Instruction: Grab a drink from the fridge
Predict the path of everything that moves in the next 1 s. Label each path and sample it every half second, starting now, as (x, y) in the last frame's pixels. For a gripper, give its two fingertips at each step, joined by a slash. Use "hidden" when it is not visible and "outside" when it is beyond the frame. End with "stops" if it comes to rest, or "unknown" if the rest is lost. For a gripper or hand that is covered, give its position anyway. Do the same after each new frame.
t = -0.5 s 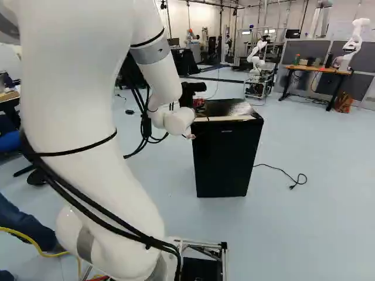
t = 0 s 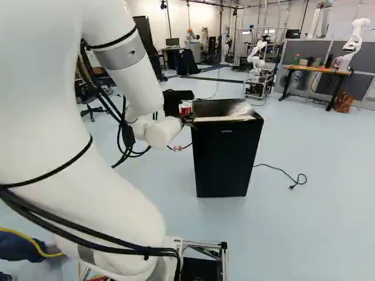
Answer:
red soda can: (186, 111) (178, 122) (173, 130)
robot's right gripper: (185, 114)/(193, 114) (177, 123)/(186, 123) (172, 130)/(182, 130)

